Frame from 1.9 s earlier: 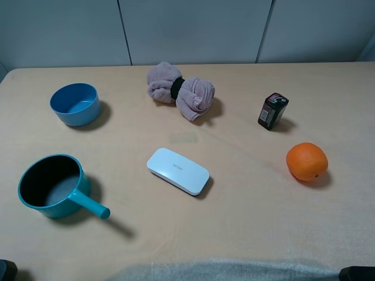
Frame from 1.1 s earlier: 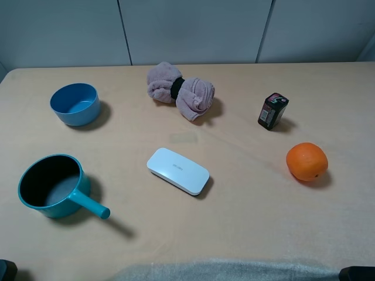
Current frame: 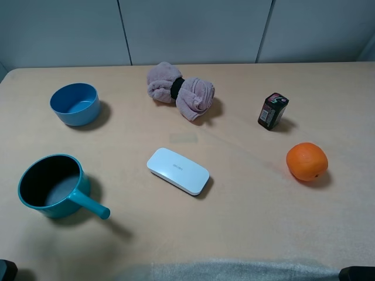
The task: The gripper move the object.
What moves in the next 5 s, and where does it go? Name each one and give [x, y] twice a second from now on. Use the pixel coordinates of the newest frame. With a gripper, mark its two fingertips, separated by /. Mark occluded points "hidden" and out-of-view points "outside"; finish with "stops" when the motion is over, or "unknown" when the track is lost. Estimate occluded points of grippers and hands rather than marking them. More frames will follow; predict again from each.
black robot gripper: outside outside [0, 149]/[7, 142] [0, 159]/[7, 154] [0, 166]/[10, 163] [0, 168]/[18, 169] [0, 168]/[24, 171] [0, 172]/[22, 172] [0, 179]/[26, 179] [5, 182]/[35, 183] [18, 182]/[46, 183]

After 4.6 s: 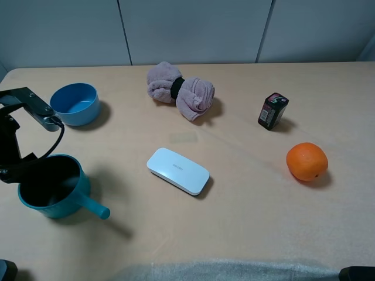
black robot gripper: [8, 182]/[39, 183] [22, 183]/[48, 183] [30, 183]/[55, 183] [31, 181]/[56, 182] [31, 179]/[56, 182] [32, 177]/[58, 181] [37, 174]/[62, 179] [37, 174]/[61, 179] [38, 172]/[60, 179] [39, 170]/[59, 179] [42, 168]/[56, 177]

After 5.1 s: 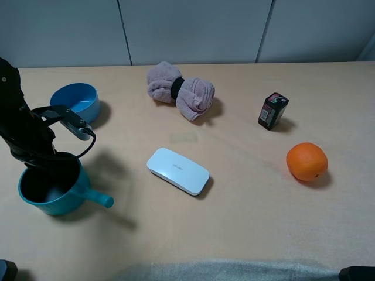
teal saucepan with handle: [58, 184] [61, 182] [58, 172] [53, 159] [40, 133] [53, 116] [86, 111] [117, 106] [132, 114] [142, 119] [154, 121]
black robot gripper: [43, 168]/[55, 177] [46, 167]/[53, 174] [42, 156]/[48, 163] [36, 144]/[42, 151] [21, 119]/[26, 126] [35, 103]/[41, 110] [72, 99]/[77, 106] [105, 96]/[110, 102] [121, 104]/[125, 111] [132, 110]/[136, 116] [145, 112]/[149, 118]

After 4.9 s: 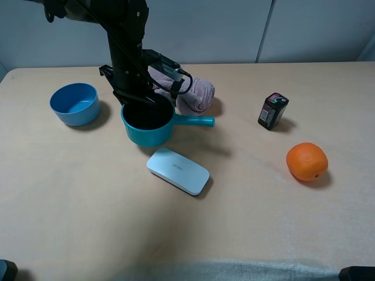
teal saucepan with handle: [152, 120] [161, 124] [167, 126] stops
black robot gripper: [143, 111]/[146, 117] [152, 115]/[155, 121] [158, 117]/[161, 123] [158, 117]/[162, 123] [158, 117]/[162, 123] [155, 116]/[162, 123] [147, 114]/[162, 123] [139, 107]/[165, 122] [136, 107]/[164, 122] [131, 87]/[162, 105] [112, 71]/[147, 94]

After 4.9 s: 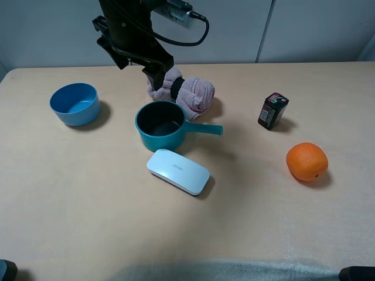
black robot gripper: [121, 69]/[156, 91] [81, 78]/[119, 103] [29, 116]/[53, 130] [0, 138]/[15, 145] outside outside outside outside outside outside outside

